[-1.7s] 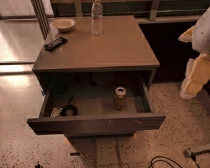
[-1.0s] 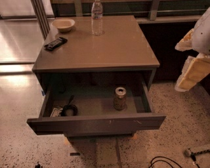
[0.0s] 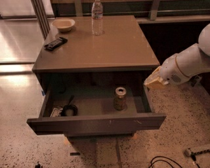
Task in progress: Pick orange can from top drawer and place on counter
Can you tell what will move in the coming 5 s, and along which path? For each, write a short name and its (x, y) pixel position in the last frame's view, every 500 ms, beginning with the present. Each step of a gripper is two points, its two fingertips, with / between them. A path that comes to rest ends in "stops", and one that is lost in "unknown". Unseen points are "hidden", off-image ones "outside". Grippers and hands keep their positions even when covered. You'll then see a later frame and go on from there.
robot gripper: (144, 84)/(147, 80) (139, 87)/(141, 83) (134, 91)/(137, 85) (130, 96)/(134, 86) (126, 101)/(130, 88) (125, 108)/(132, 82) (122, 110)/(130, 81) (118, 108)/(127, 81) (116, 108)/(125, 83) (116, 105)/(123, 84) (115, 101)/(121, 86)

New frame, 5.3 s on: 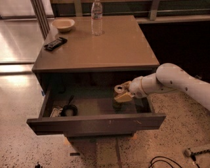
orange can: (118, 97) (117, 85) (115, 73) (114, 63) (114, 57) (114, 51) (115, 47) (114, 48) stops
robot gripper: (115, 99)/(120, 87) (113, 87)/(118, 74) (110, 75)/(117, 61) (109, 65)/(116, 50) (108, 59)/(116, 44) (109, 53)/(117, 39) (110, 48)/(117, 35) (109, 48)/(117, 35) stops

